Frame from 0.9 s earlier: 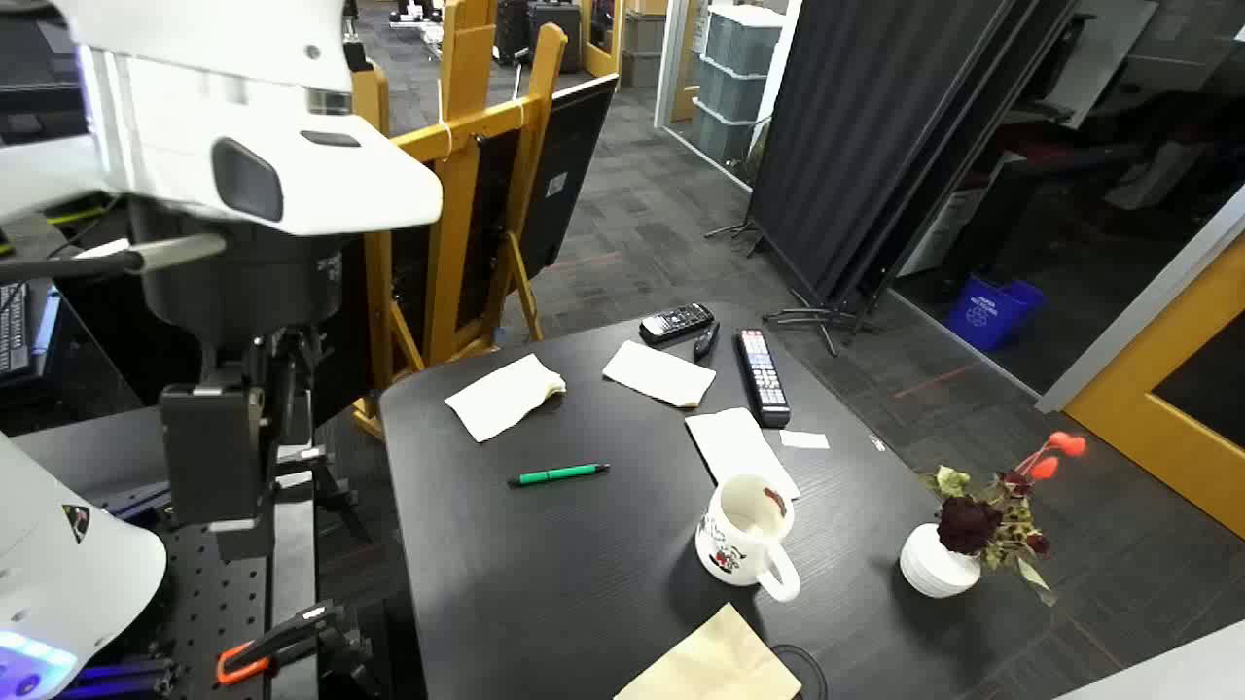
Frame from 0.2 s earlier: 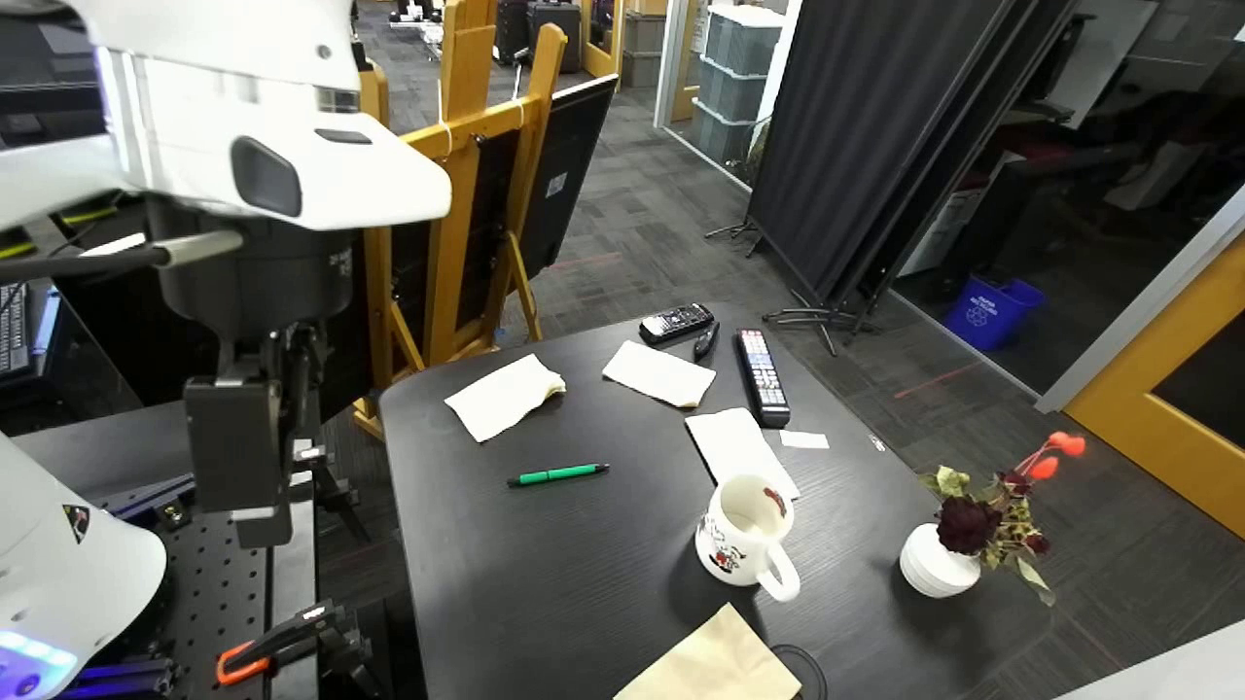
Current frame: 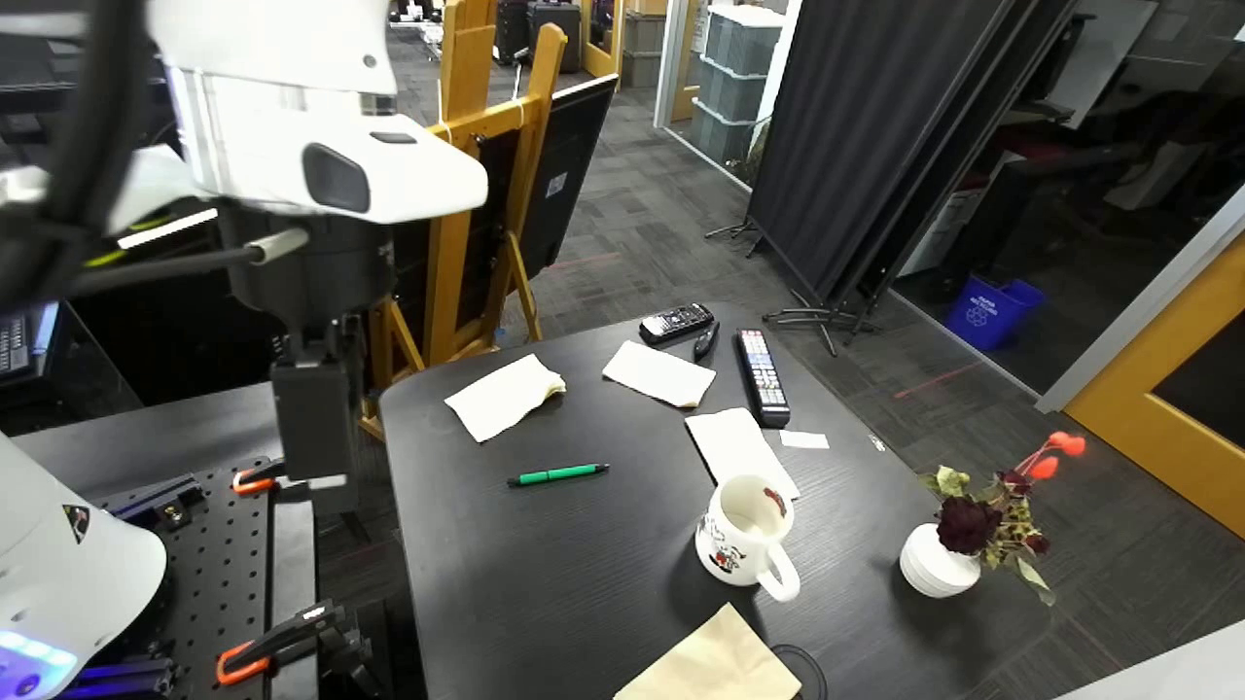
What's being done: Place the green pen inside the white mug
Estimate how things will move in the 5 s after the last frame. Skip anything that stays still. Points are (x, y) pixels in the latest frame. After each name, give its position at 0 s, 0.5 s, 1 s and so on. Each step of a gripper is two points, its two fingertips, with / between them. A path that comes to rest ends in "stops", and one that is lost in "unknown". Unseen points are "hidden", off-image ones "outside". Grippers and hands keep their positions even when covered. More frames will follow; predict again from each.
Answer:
green pen: (558, 474) (558, 474) (558, 474) (558, 474) (558, 474) (558, 474) (558, 474) (559, 474) (569, 460) (580, 441) (599, 367)
gripper: (342, 506)/(348, 421) (443, 470)/(423, 404) (483, 471)/(460, 415) (505, 479)/(488, 424) (540, 485)/(524, 432) (573, 489)/(560, 438) (585, 495)/(573, 447) (585, 486)/(578, 461) (583, 478)/(581, 472) (609, 443)/(607, 437) (632, 369)/(629, 363)

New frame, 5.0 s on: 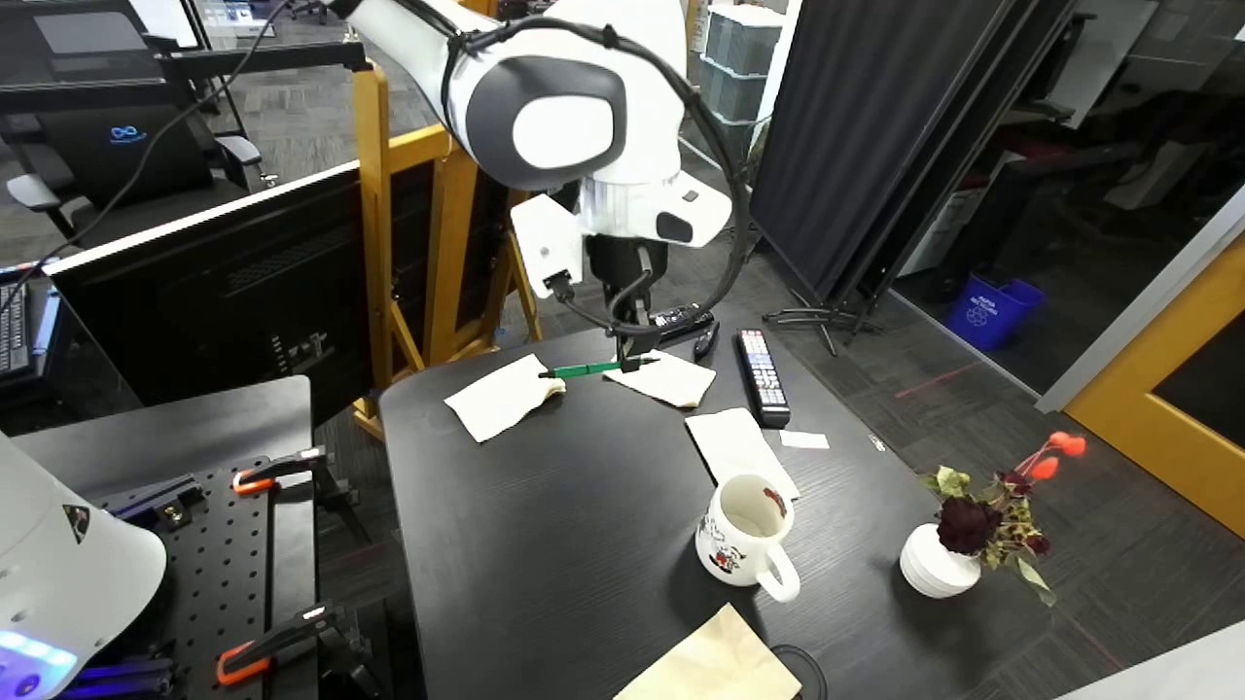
green pen: (599, 367) (599, 347) (638, 383) (681, 419) (740, 408) (758, 406) (775, 429) (793, 453) (806, 469) (799, 478) (775, 496)
gripper: (632, 369)/(629, 363) (631, 346)/(627, 340) (666, 394)/(664, 388) (711, 418)/(711, 413) (765, 399)/(766, 394) (776, 396)/(779, 391) (780, 427)/(785, 421) (805, 458)/(810, 452) (826, 463)/(831, 457) (816, 475)/(821, 470) (791, 478)/(797, 470)

